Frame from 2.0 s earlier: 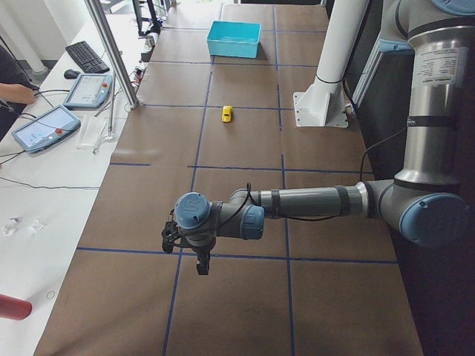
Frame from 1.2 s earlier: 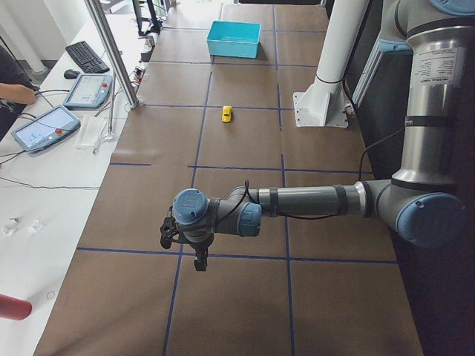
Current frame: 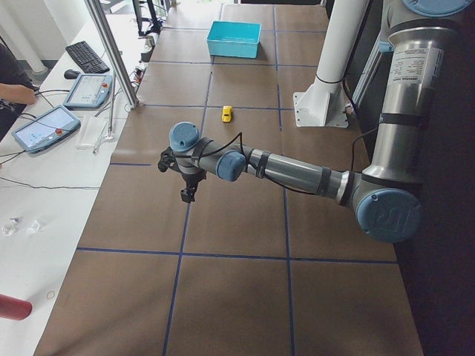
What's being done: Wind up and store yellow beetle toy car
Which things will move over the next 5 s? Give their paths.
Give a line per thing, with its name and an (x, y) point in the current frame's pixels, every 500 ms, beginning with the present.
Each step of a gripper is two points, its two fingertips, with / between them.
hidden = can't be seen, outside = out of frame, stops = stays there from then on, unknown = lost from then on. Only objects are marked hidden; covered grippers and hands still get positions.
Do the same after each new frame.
robot's left gripper: (193, 191)/(205, 172) (212, 145)/(228, 130) (212, 100)/(229, 89) (203, 84)/(221, 78) (211, 86)/(230, 85) (212, 89)/(230, 90) (219, 96)/(236, 97) (222, 102)/(238, 103) (220, 105)/(236, 106) (222, 107)/(237, 108) (225, 107)/(233, 108)

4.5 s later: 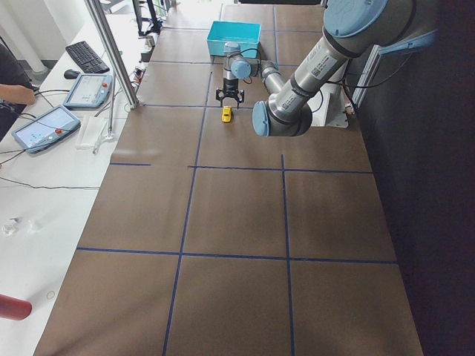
yellow beetle toy car: (227, 113) (226, 111) (224, 108) (223, 103) (222, 97) (222, 102) (223, 105) (223, 106) (223, 108) (223, 110) (223, 112)
robot's left gripper: (222, 107)/(237, 108) (225, 107)/(233, 108) (221, 102)/(230, 102) (219, 91)/(227, 91) (218, 92)/(227, 92) (219, 95)/(227, 95) (220, 97)/(228, 97) (220, 97)/(228, 97) (220, 100)/(228, 100) (220, 102)/(228, 102) (220, 105)/(228, 104)

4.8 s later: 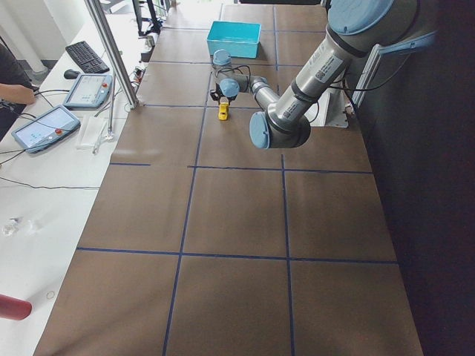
yellow beetle toy car: (223, 111) (223, 114) (223, 116) (223, 119) (223, 122) (223, 123) hidden hidden hidden (233, 62) (233, 62)
robot's left gripper: (220, 104)/(228, 104) (220, 106)/(228, 106) (220, 109)/(228, 109) (220, 112)/(228, 112) (220, 115)/(228, 114) (220, 117)/(229, 116) (218, 116)/(230, 116) (215, 115)/(231, 115) (214, 116)/(231, 116) (195, 126)/(213, 124) (167, 138)/(187, 134)

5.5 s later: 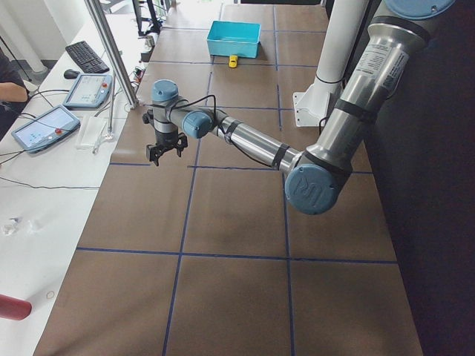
robot's left gripper: (158, 165)/(178, 156) (174, 215)/(185, 194) (195, 250)/(198, 224) (198, 253)/(200, 227) (198, 257)/(200, 230) (198, 258)/(200, 231) (198, 259)/(200, 232) (199, 259)/(200, 232) (201, 261)/(202, 234) stops
robot's right gripper: outside outside outside (230, 6)/(217, 1) (235, 25)/(221, 22) (234, 38)/(220, 36) (236, 48)/(222, 47) (237, 54)/(223, 53) (237, 58)/(223, 58) (239, 60)/(225, 60) (236, 61)/(229, 61)

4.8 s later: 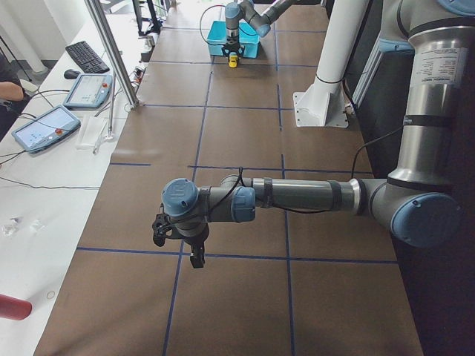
yellow beetle toy car: (233, 61) (233, 54) (233, 45) (236, 33) (238, 22) (239, 30) (239, 39) (240, 41) stops
robot's right gripper: (236, 61)/(229, 61) (235, 59)/(228, 58) (235, 41)/(228, 40) (238, 24)/(230, 24) (238, 24)/(231, 24) (237, 38)/(231, 38) (240, 46)/(234, 46) (243, 45)/(237, 44) (245, 44)/(238, 43) (247, 43)/(237, 43) (246, 40)/(233, 39)

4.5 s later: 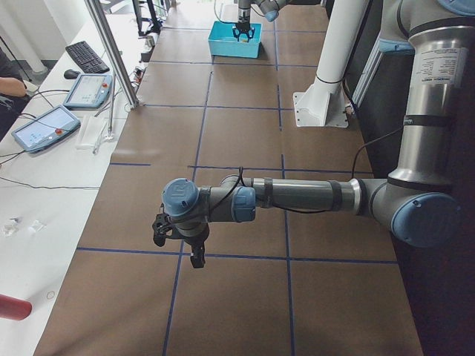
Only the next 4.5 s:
robot's right gripper: (247, 43)/(237, 43) (246, 40)/(233, 39) (242, 25)/(229, 23) (239, 15)/(230, 10) (236, 0)/outside outside outside outside outside outside

